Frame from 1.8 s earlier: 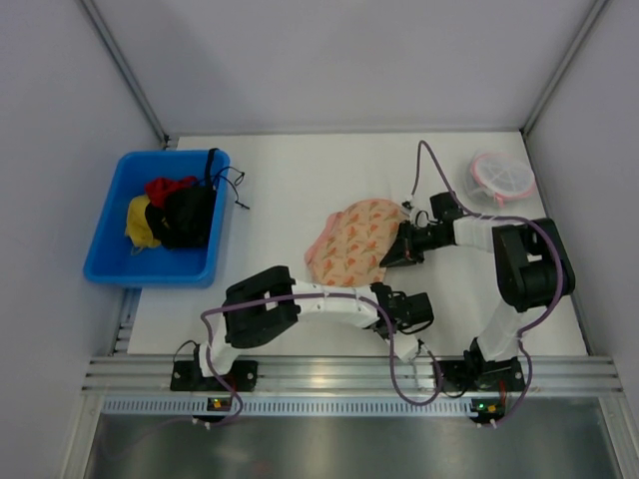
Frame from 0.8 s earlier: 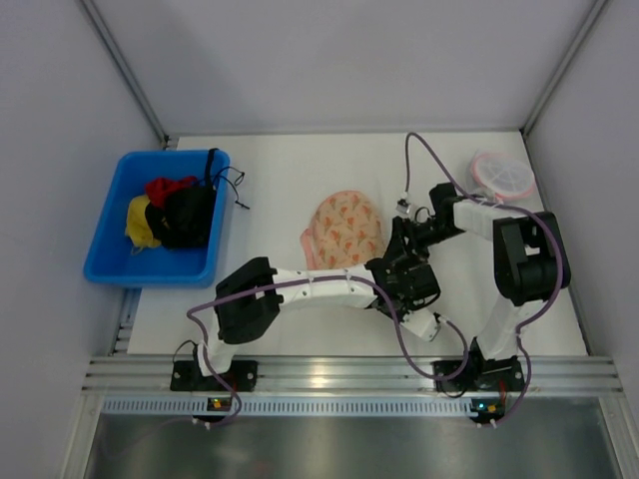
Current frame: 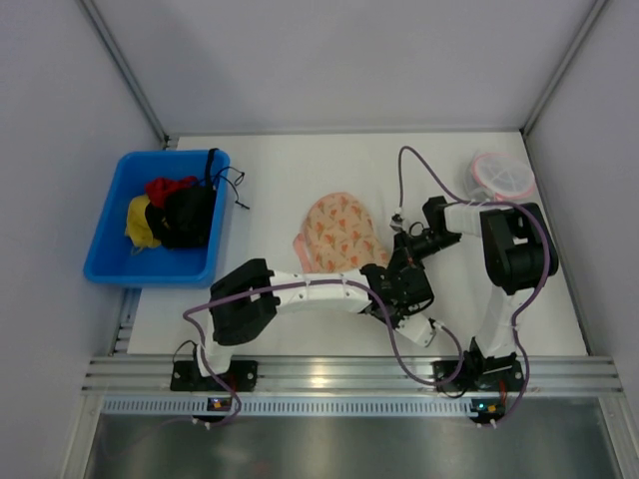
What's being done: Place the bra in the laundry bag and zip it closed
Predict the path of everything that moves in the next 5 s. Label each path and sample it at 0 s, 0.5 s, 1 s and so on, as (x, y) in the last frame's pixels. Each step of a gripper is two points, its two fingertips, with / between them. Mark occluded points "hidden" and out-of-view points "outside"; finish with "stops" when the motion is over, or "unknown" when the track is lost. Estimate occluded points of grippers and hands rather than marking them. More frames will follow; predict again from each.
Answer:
peach patterned laundry bag: (341, 246) (334, 254) (345, 241) (352, 236) stops
robot's left gripper: (380, 304)/(380, 304) (364, 319)/(364, 319) (376, 308)/(368, 327) (313, 235)/(337, 257) (325, 260)/(343, 254) (328, 269)/(345, 256) (327, 269)/(345, 256) (338, 258)/(355, 246) (351, 262)/(365, 249) (338, 252)/(357, 245) (321, 270)/(341, 264)
robot's right gripper: (383, 280)/(383, 281) (387, 276)/(387, 276) (392, 263)/(396, 264) (394, 246)/(410, 245) (368, 227)/(379, 226) (365, 236)/(368, 236) (362, 243)/(365, 243) (361, 245)/(364, 245) (356, 247)/(359, 247) (359, 255)/(361, 255) (359, 254)/(361, 254)

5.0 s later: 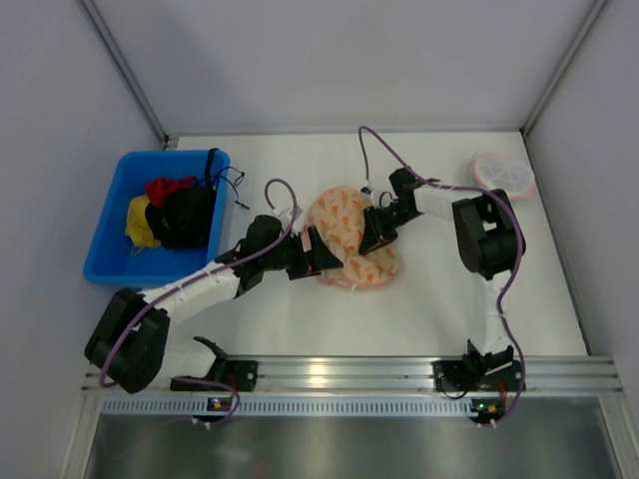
peach patterned laundry bag: (352, 239) (352, 239) (352, 239) (352, 239) (353, 241) (353, 243) (355, 245) (357, 250) (357, 251) (358, 246) (357, 243)
robot's left gripper: (321, 271)/(342, 264) (329, 269)/(350, 260) (335, 260)/(355, 252) (329, 260)/(350, 253) (335, 266)/(357, 258) (347, 262)/(367, 256) (352, 266)/(371, 257) (355, 270)/(373, 261) (351, 270)/(371, 262) (328, 251)/(343, 255) (330, 278)/(343, 290)
robot's right gripper: (359, 254)/(361, 254) (359, 254)/(361, 254) (358, 254)/(360, 253) (358, 254)/(360, 254) (358, 255)/(360, 255) (358, 255)/(360, 254) (354, 255)/(360, 254) (355, 257)/(358, 258) (352, 271)/(354, 272) (355, 265)/(357, 265) (360, 233)/(368, 234)

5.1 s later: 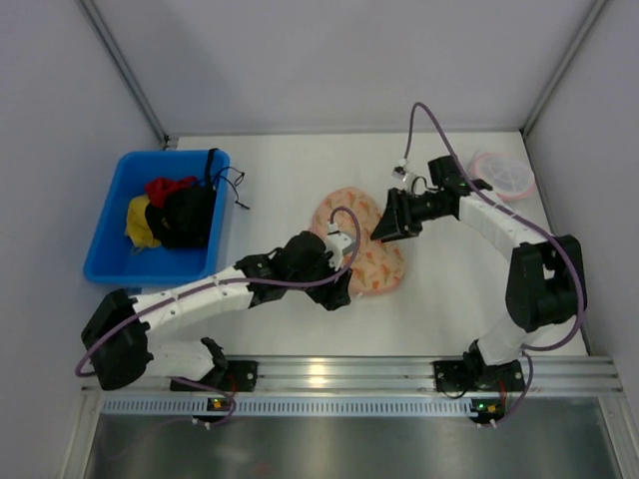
peach patterned laundry bag: (356, 242) (353, 242) (352, 241) (352, 241) (351, 241) (354, 239) (348, 238) (372, 236) (380, 236) stops
robot's left gripper: (335, 288)/(349, 300) (350, 296)/(367, 303) (356, 296)/(370, 301) (355, 294)/(369, 297) (361, 295)/(361, 295) (341, 288)/(341, 288) (335, 283)/(335, 283) (374, 264)/(374, 264) (381, 274)/(381, 274) stops
robot's right gripper: (371, 238)/(381, 240) (388, 271)/(403, 284) (387, 272)/(391, 276) (386, 274)/(387, 275) (385, 273)/(386, 274) (389, 272)/(390, 273) (391, 258)/(397, 262) (405, 246)/(419, 258) (441, 226)/(459, 234) (425, 245)/(437, 227) (390, 279)/(393, 258)

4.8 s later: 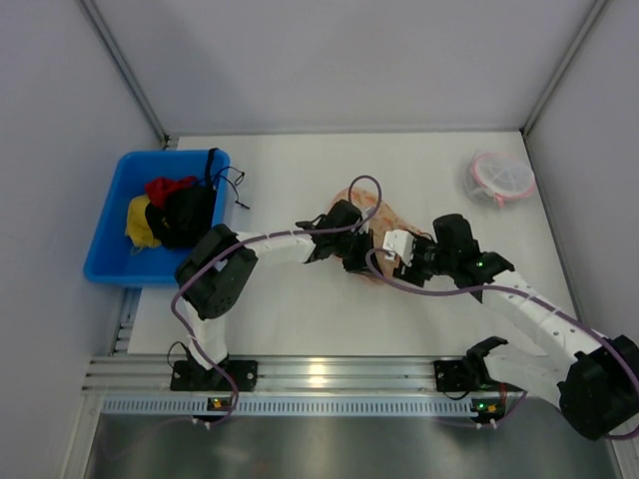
peach patterned laundry bag: (379, 237) (377, 231) (377, 230) (381, 231) (383, 226) (393, 223) (393, 226) (390, 228) (389, 228) (403, 225) (410, 225)
robot's left gripper: (382, 276)/(382, 276) (379, 272)/(379, 272) (365, 262)/(365, 262) (335, 255)/(335, 255) (347, 255)/(347, 255) (373, 254)/(373, 254) (373, 261)/(373, 261) (342, 258)/(342, 258) (337, 254)/(337, 254) (386, 268)/(386, 268) (400, 264)/(400, 264)
robot's right gripper: (397, 272)/(402, 251) (389, 277)/(390, 264) (394, 256)/(394, 256) (417, 251)/(417, 250) (410, 230)/(418, 206) (389, 260)/(391, 232) (379, 249)/(379, 246) (380, 242)/(380, 242) (389, 251)/(388, 237) (410, 275)/(411, 240) (407, 269)/(407, 251)

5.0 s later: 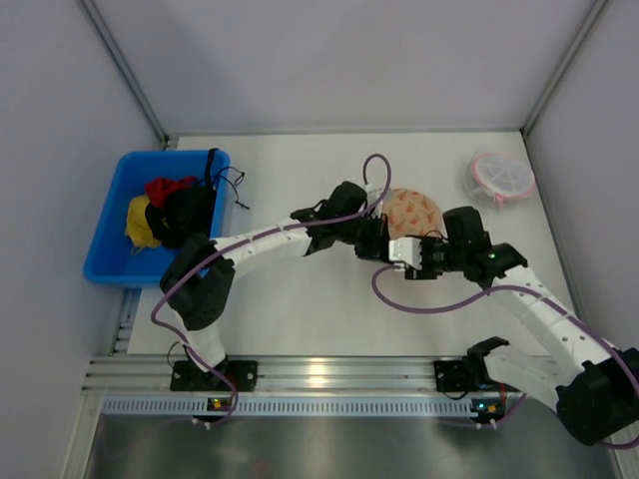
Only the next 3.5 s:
peach patterned laundry bag: (410, 225) (409, 227) (411, 230) (412, 227) (406, 179) (402, 169) stops
robot's left gripper: (400, 264)/(400, 264) (396, 262)/(396, 262) (374, 257)/(374, 257) (343, 250)/(366, 249) (319, 229)/(343, 230) (298, 199)/(326, 209) (277, 213)/(304, 226) (256, 221)/(284, 231)
robot's right gripper: (406, 267)/(406, 251) (405, 251)/(405, 250) (409, 254)/(409, 253) (410, 263)/(410, 262) (384, 205)/(384, 205) (381, 194)/(394, 166) (413, 221)/(439, 191) (428, 244)/(457, 220)

